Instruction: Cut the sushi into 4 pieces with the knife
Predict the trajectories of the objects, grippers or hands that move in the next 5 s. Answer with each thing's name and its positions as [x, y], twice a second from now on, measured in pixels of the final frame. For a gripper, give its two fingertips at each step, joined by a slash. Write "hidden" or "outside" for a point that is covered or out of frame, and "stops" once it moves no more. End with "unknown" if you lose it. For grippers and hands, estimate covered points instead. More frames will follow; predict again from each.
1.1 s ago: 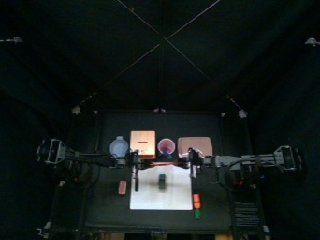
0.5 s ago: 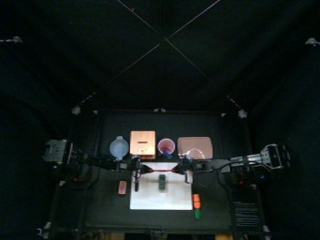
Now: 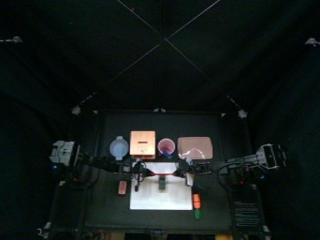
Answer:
red knife: [162, 174] [162, 175] [162, 176] [162, 177] [163, 178] [163, 176] [163, 176] [163, 181] [164, 183] [164, 184] [164, 180]
sushi piece with green filling: [162, 177] [162, 177] [162, 177] [162, 174] [162, 173] [162, 173] stops
left gripper: [154, 175]/[154, 173] [154, 176]/[154, 174] [154, 177]/[154, 175] [154, 178]/[154, 176] [154, 179]/[154, 177] [154, 177]/[154, 175] [154, 177]/[154, 175] [154, 182]/[154, 179] [155, 184]/[155, 182] [155, 184]/[155, 182] [155, 181]/[155, 179]
right gripper: [172, 175]/[172, 173] [171, 176]/[171, 174] [171, 177]/[171, 175] [172, 178]/[172, 176] [173, 179]/[173, 177] [172, 177]/[172, 175] [172, 177]/[172, 175] [172, 181]/[172, 179] [173, 183]/[173, 181] [173, 184]/[173, 182] [173, 181]/[173, 179]

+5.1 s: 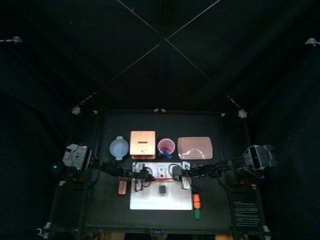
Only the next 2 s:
red knife: [164, 179] [164, 183] [164, 186] [164, 187] [165, 188]
left gripper: [155, 180]/[155, 178] [155, 184]/[155, 182] [155, 187]/[155, 185] stops
right gripper: [173, 180]/[173, 178] [173, 183]/[173, 181] [174, 186]/[174, 184] stops

